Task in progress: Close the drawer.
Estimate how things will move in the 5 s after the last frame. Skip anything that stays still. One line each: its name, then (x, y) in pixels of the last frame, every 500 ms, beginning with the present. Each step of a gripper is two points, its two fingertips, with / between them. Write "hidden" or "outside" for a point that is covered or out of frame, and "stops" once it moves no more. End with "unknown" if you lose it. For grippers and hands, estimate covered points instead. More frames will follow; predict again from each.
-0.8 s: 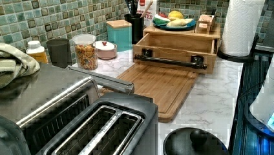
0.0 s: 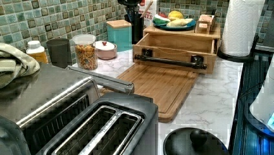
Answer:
wooden drawer with black handle: (176, 52) (176, 52) (176, 52) (176, 52) (176, 52) (176, 52) (176, 51) (178, 48) (180, 43) (182, 40) (182, 39)
black robot gripper: (134, 27)/(133, 25) (140, 44)/(139, 42) (147, 56)/(145, 54) (153, 62)/(151, 61) (158, 66)/(156, 65) (161, 68)/(159, 67) (162, 67)/(161, 66) (166, 63)/(164, 62) (170, 56)/(168, 55) (172, 52)/(171, 51) (173, 51)/(171, 50)

